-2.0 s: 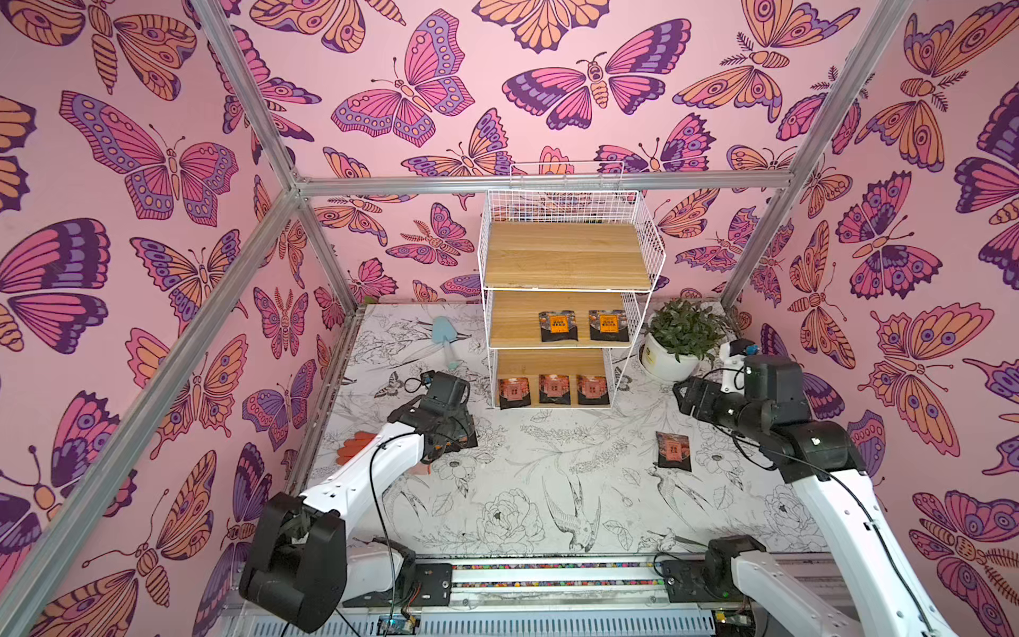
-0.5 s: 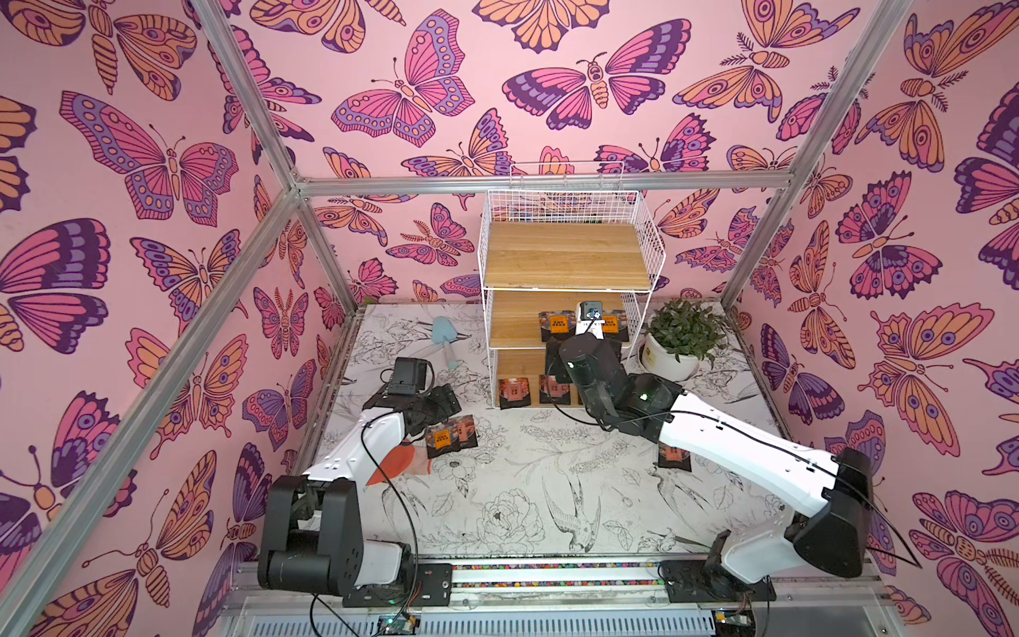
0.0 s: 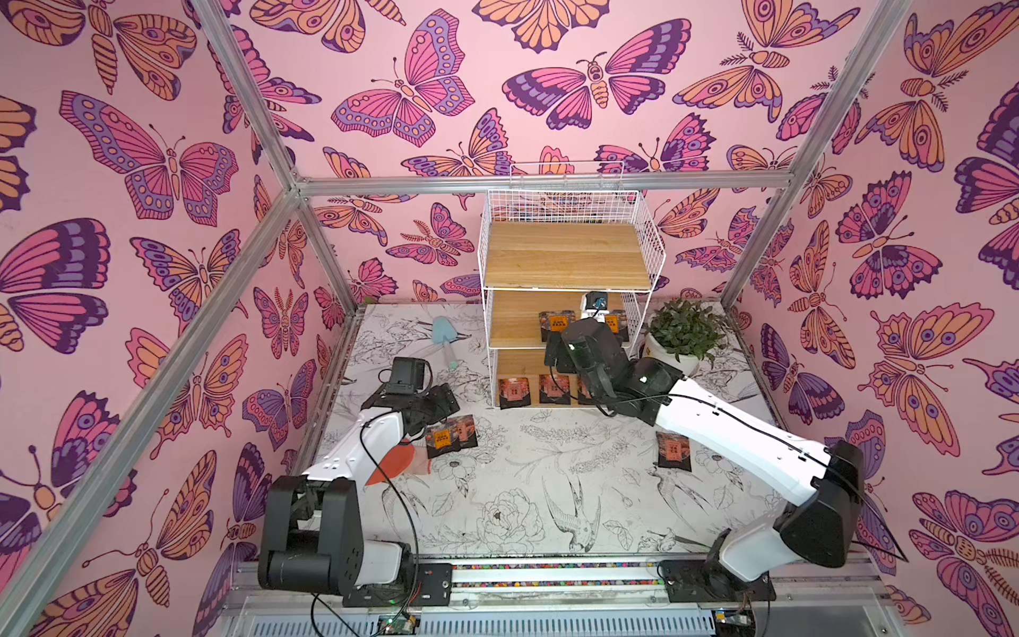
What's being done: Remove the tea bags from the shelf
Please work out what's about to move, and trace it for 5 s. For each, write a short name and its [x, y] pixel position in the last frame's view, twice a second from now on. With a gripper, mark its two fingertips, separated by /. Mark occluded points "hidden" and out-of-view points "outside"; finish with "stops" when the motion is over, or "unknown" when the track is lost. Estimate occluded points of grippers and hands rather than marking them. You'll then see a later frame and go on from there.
robot's right gripper: [550, 335]/[594, 338] [537, 338]/[580, 340] [533, 337]/[576, 337] [537, 337]/[580, 335] [534, 335]/[577, 332] [533, 334]/[572, 330] [544, 332]/[562, 330] [549, 333]/[550, 333] [556, 340]/[557, 340] [576, 347]/[577, 346] [630, 403]/[631, 403]

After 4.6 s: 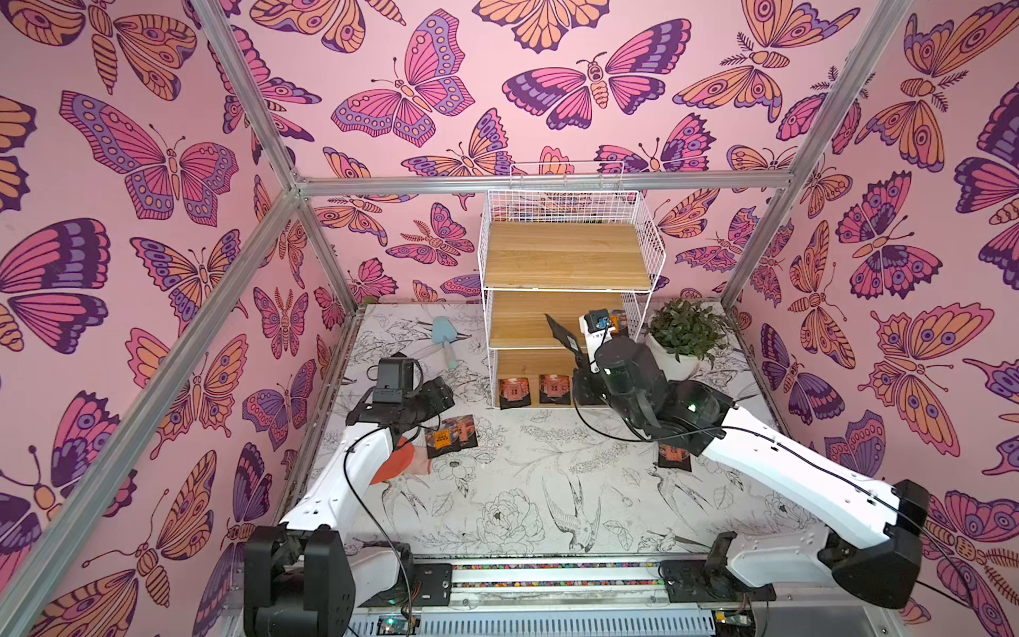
black tea bag with yellow label: [562, 334] hidden hidden hidden hidden [681, 438] stops
robot's left gripper: [425, 406]/[451, 392] [426, 413]/[454, 400] [448, 425]/[476, 414] [446, 425]/[475, 414] [446, 425]/[475, 415] [465, 407]/[498, 403] [528, 352]/[565, 357] [572, 336]/[609, 343] [583, 333]/[620, 343] [593, 332]/[629, 342] [596, 331]/[632, 340]
robot's right gripper: [577, 358]/[578, 358] [645, 416]/[647, 416] [699, 443]/[701, 444] [684, 453]/[686, 453] [661, 446]/[687, 445] [660, 406]/[687, 413] [671, 385]/[701, 398] [677, 374]/[706, 390] stops

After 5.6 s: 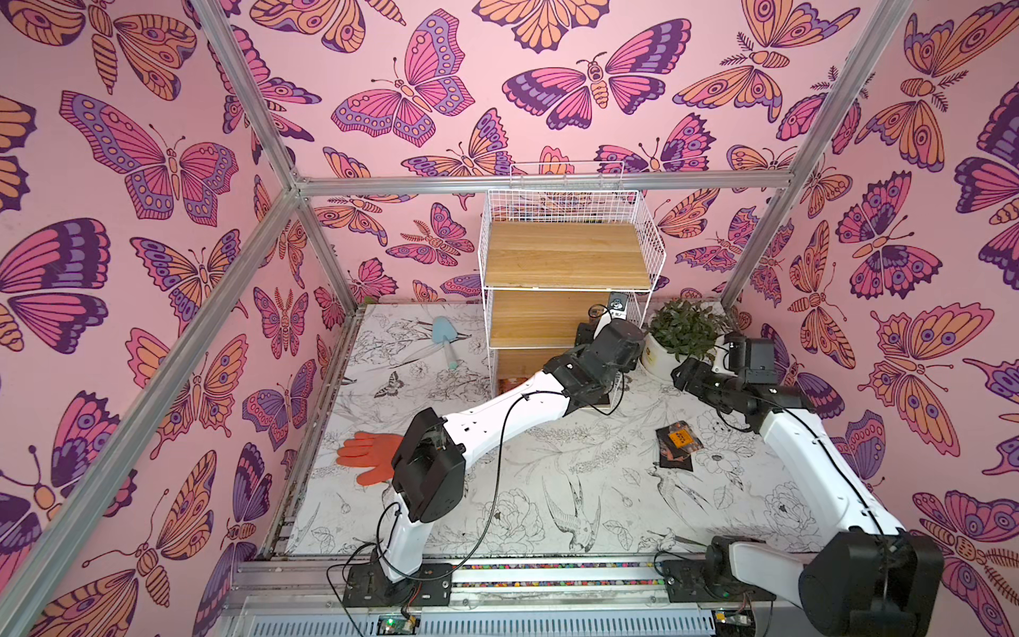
robot's left gripper: [597, 327]/[632, 335] [596, 328]/[631, 337] [601, 329]/[626, 336] [607, 330]/[617, 333] [609, 331]/[609, 331] [601, 334]/[602, 334] [593, 332]/[593, 332] [586, 335]/[586, 335] [584, 336]/[585, 336] [576, 333]/[595, 336] [573, 332]/[601, 336]

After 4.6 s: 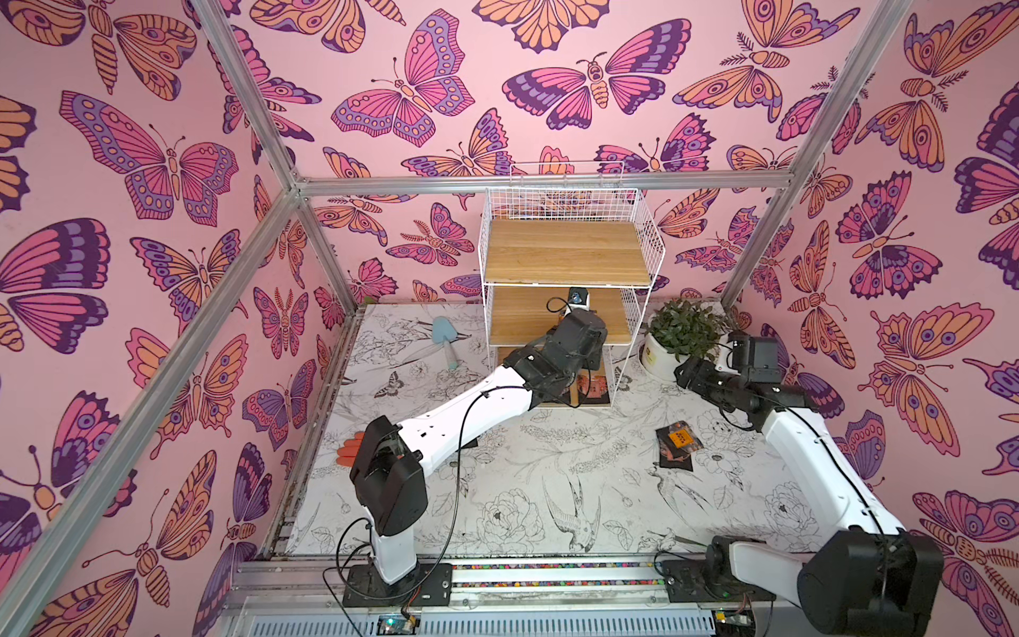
robot's left gripper: [573, 333]/[597, 336] [573, 331]/[602, 336] [569, 327]/[605, 334] [562, 325]/[606, 334] [558, 323]/[601, 331] [560, 326]/[602, 335] [564, 329]/[596, 334] [571, 329]/[575, 329] [569, 335]/[570, 335] [538, 362]/[539, 363] [457, 420]/[458, 420]

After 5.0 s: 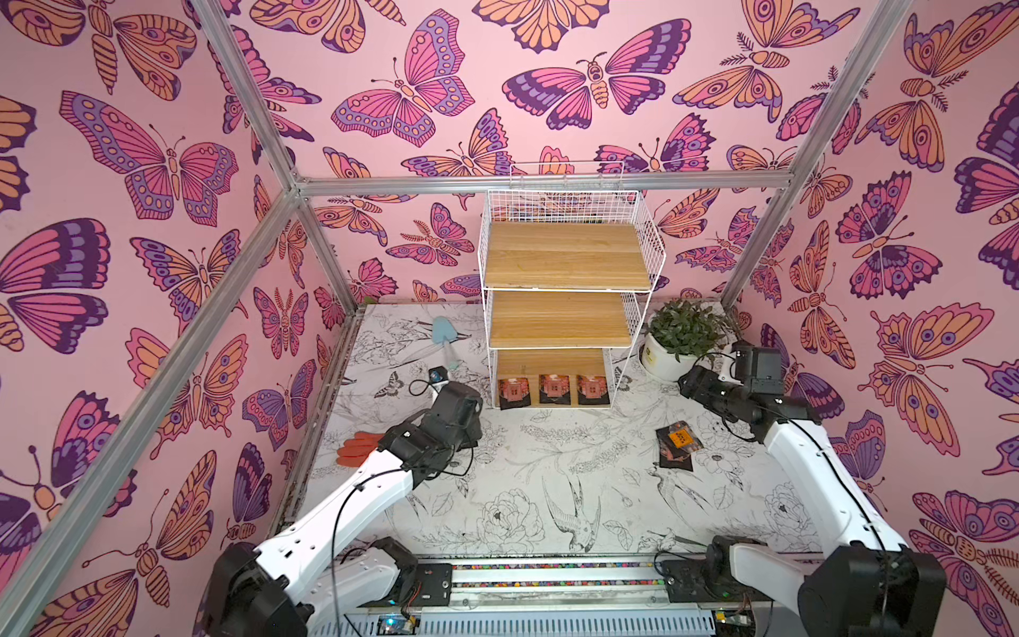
robot's left gripper: [462, 415]/[463, 415] [447, 434]/[447, 434] [434, 437]/[454, 428] [421, 429]/[450, 415] stops
robot's right gripper: [679, 380]/[708, 396] [673, 388]/[701, 403] [670, 390]/[699, 404] [624, 413]/[658, 411] [560, 455]/[586, 432] [528, 427]/[552, 405] [519, 407]/[545, 389] [511, 404]/[539, 390] [505, 401]/[535, 390] stops

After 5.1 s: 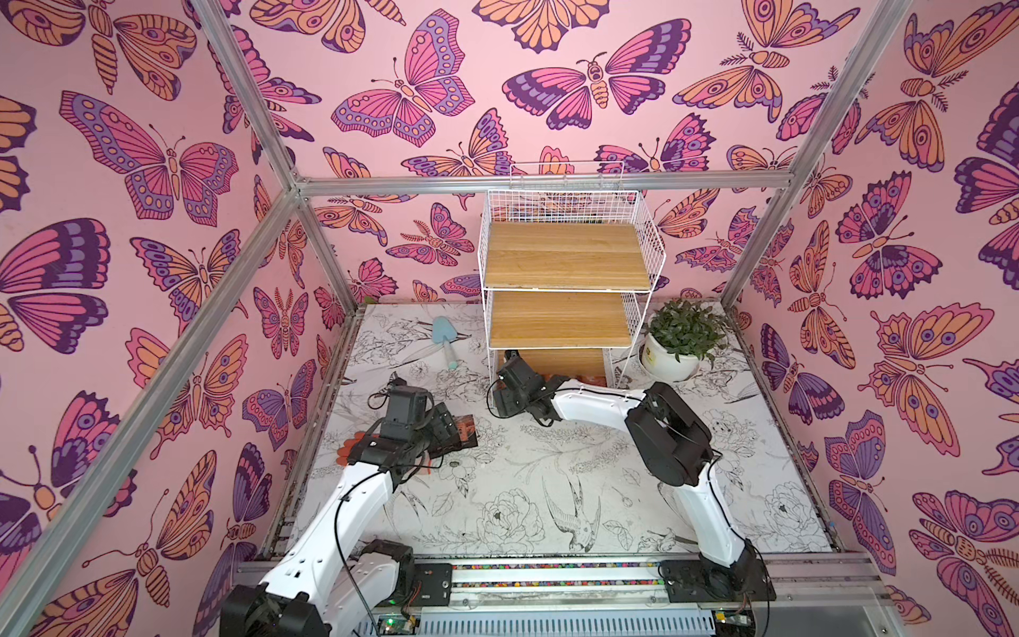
robot's left gripper: [419, 431]/[449, 415] [419, 430]/[449, 414] [418, 430]/[448, 415] [418, 429]/[447, 414] [420, 431]/[449, 417] [446, 429]/[478, 421] [465, 426]/[498, 420] [471, 426]/[504, 421] [514, 412]/[549, 413] [529, 406]/[563, 408] [538, 398]/[573, 401]
robot's right gripper: [499, 400]/[529, 390] [501, 401]/[527, 393] [508, 399]/[520, 396] [521, 408]/[522, 407] [532, 422]/[534, 421] [639, 435]/[641, 435] [669, 441]/[673, 442] [665, 435]/[695, 446] [668, 428]/[702, 440] [668, 419]/[701, 432] [668, 418]/[700, 431]

